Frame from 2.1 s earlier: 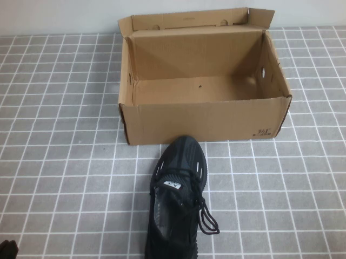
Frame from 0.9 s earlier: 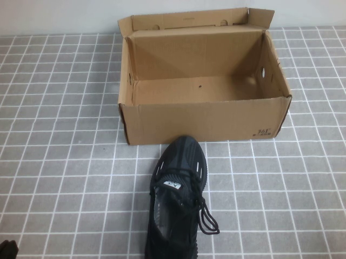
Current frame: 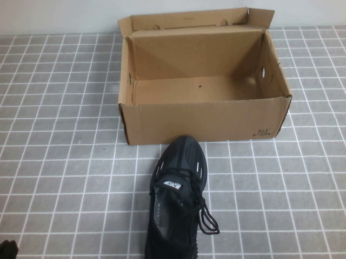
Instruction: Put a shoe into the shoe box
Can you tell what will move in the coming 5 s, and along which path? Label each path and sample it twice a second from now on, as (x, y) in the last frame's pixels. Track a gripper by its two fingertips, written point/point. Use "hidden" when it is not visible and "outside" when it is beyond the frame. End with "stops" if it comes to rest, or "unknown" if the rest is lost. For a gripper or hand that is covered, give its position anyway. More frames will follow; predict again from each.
black sneaker: (176, 202) (176, 202) (176, 202) (176, 202) (176, 202) (177, 202) (183, 204) (184, 192) (182, 177) (181, 161) (183, 140)
robot's left gripper: (12, 246)/(12, 246) (12, 246)/(12, 246) (12, 246)/(12, 246) (12, 246)/(12, 246) (12, 246)/(12, 246) (12, 246)/(12, 246) (12, 246)/(12, 246) (12, 246)/(12, 246) (9, 241)/(9, 241) outside (21, 145)/(21, 145)
robot's right gripper: outside (338, 177)/(338, 177) (211, 213)/(211, 213) (165, 205)/(177, 178) (173, 189)/(181, 162) (177, 182)/(181, 173) (188, 179)/(188, 178) (205, 139)/(206, 138) (208, 120)/(208, 119) (183, 99)/(184, 98) (163, 77)/(163, 76)

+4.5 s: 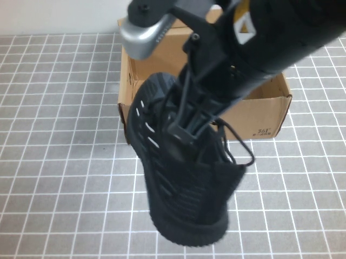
black sneaker: (181, 161) (183, 140) (185, 120) (187, 100) (185, 81) (180, 84) (182, 78) (190, 74) (196, 82) (200, 98) (196, 86)
robot's left gripper: outside (21, 145)/(21, 145) (118, 101)/(118, 101) (181, 90)/(187, 96) (159, 60)/(198, 85) (162, 65)/(200, 86) (152, 59)/(190, 77) (158, 66)/(188, 82) (170, 72)/(175, 74) (174, 77)/(176, 79) (180, 66)/(182, 68)
robot's right gripper: (183, 99)/(184, 98) (163, 77)/(163, 76) (191, 52)/(191, 51) (199, 44)/(200, 43) (199, 29)/(200, 29) (192, 33)/(192, 33) (191, 33)/(192, 33) (190, 35)/(191, 34) (189, 37)/(189, 36) (182, 29)/(196, 23) outside

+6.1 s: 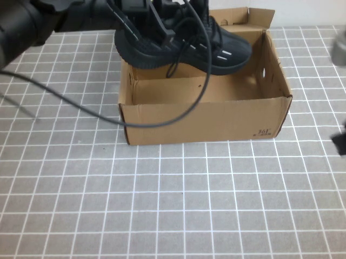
black sneaker: (181, 42) (185, 49) (188, 56) (192, 63) (190, 71) (193, 74) (193, 74) (192, 76) (192, 79) stops
robot's left gripper: (172, 5)/(174, 7) (185, 16)/(186, 17) (183, 31)/(184, 32) (177, 36)/(178, 37) (176, 39)/(177, 40) (176, 45)/(177, 46) (175, 44)/(178, 46) (165, 14)/(182, 25) outside outside (16, 44)/(16, 44)

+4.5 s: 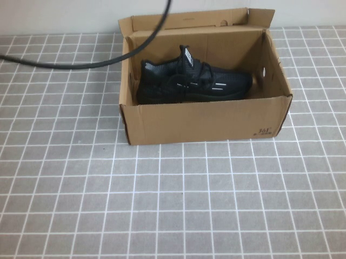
robot's left gripper: outside (16, 44)/(16, 44) outside (9, 208)/(9, 208) (22, 218)/(22, 218) (22, 218)/(22, 218) (23, 218)/(23, 218) (23, 218)/(23, 218) (23, 218)/(23, 218) (23, 218)/(23, 218) (18, 215)/(18, 215)

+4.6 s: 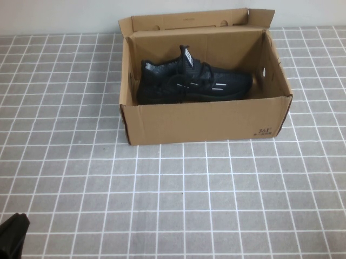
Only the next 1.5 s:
robot's left gripper: (23, 218)/(23, 218) (6, 211)/(6, 211) outside outside

